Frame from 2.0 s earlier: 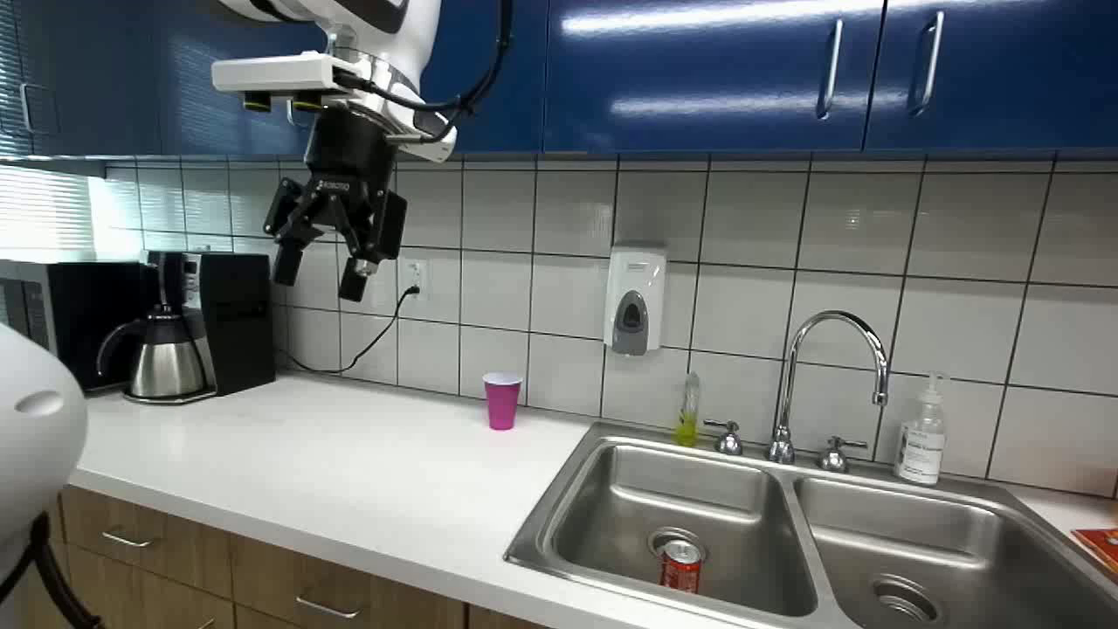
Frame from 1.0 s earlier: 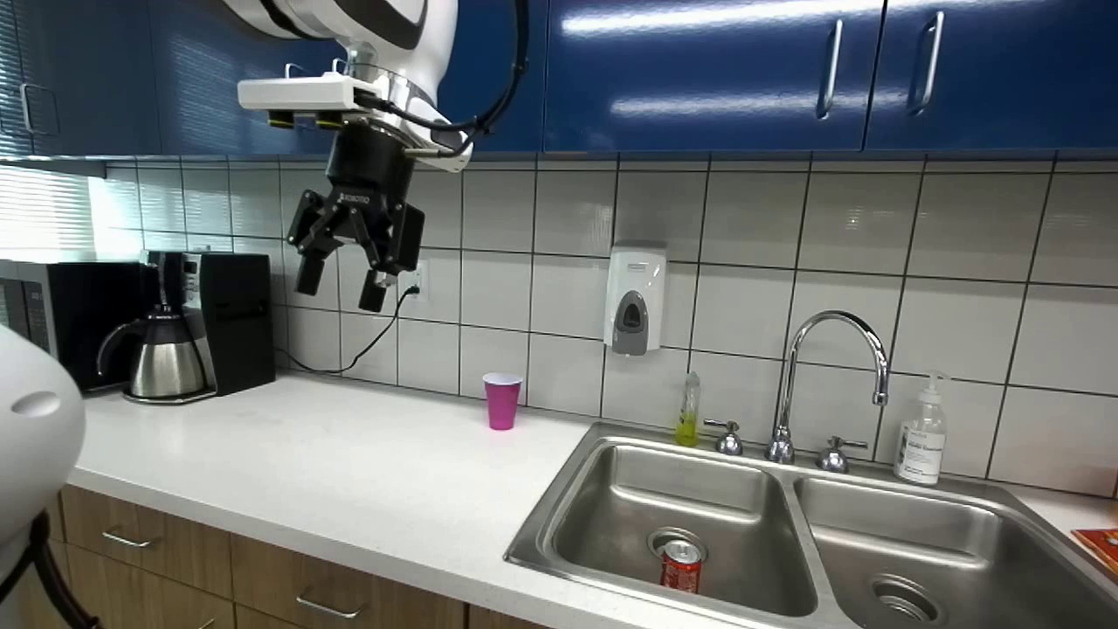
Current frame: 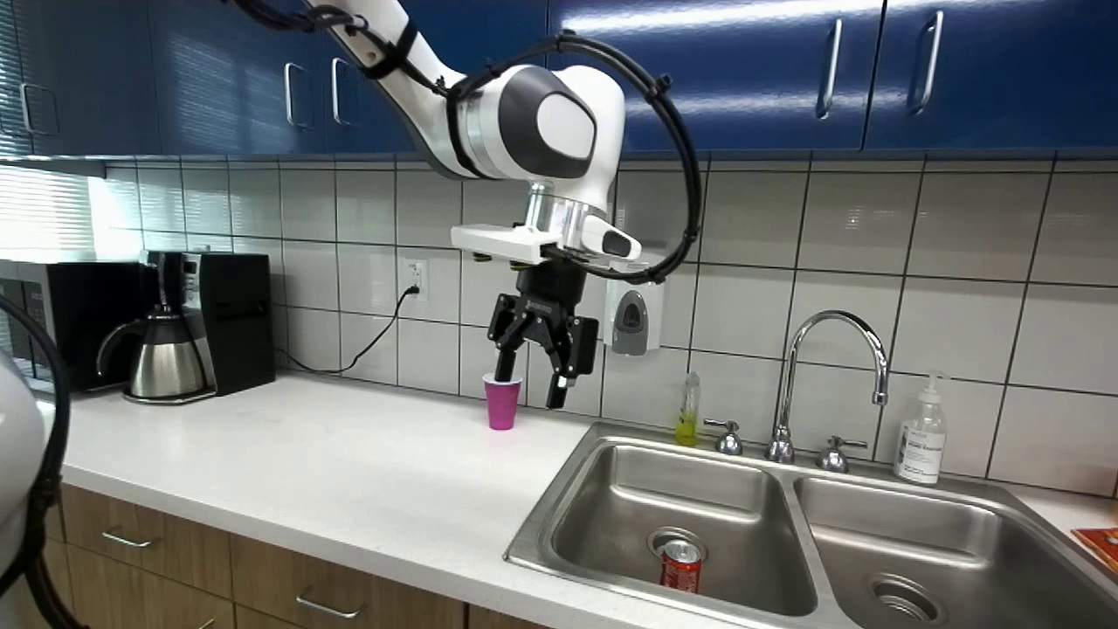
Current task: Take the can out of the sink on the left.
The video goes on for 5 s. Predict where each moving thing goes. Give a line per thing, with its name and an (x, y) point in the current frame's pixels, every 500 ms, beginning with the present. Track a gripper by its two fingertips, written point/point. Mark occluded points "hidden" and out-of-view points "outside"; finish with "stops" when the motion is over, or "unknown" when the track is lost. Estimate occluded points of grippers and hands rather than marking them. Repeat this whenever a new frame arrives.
red soda can: (680, 573) (680, 573) (680, 573) (680, 573) (680, 573) (680, 573) (680, 573) (680, 573) (680, 573) (679, 572) (670, 550)
gripper: (553, 406)/(501, 382) (634, 446)/(582, 421) (674, 483)/(623, 458) (694, 517)/(644, 490) (694, 540)/(645, 514) (690, 557)/(643, 530) (698, 571)/(652, 543) (704, 577)/(658, 550) (705, 583)/(659, 555) stops

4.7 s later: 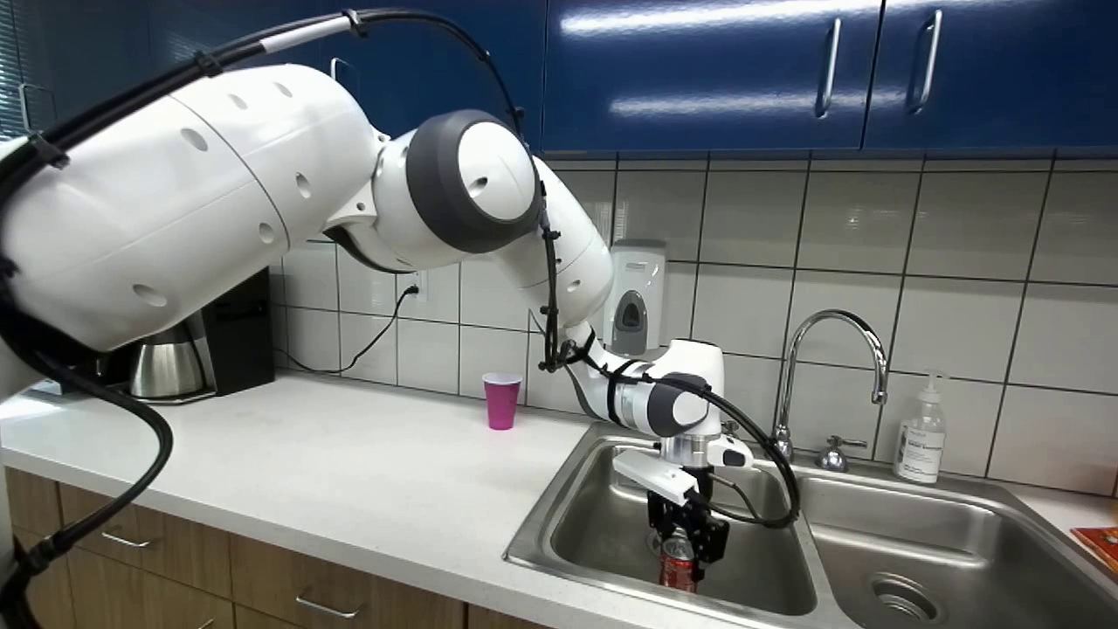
red soda can: (678, 571) (664, 531) (650, 491) (622, 459) (557, 447) (495, 452) (472, 469) (474, 476) (476, 484) stops
gripper: (697, 580)/(667, 562) (696, 559)/(666, 541) (684, 490)/(655, 475) (646, 454)/(616, 441) (582, 439)/(551, 429) (506, 443)/(475, 434) (493, 464)/(462, 456) (497, 481)/(466, 472) (503, 480)/(463, 469) (509, 459)/(463, 446) (514, 426)/(467, 414)

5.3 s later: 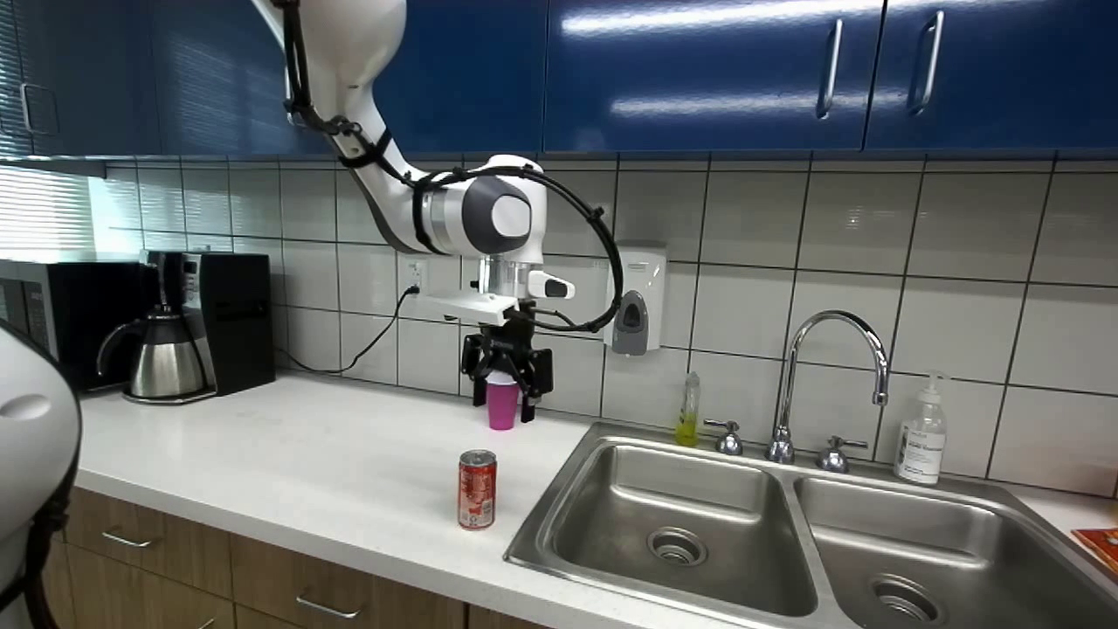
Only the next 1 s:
gripper: (527, 420)/(480, 406) (559, 423)/(512, 406) (563, 422)/(516, 405)

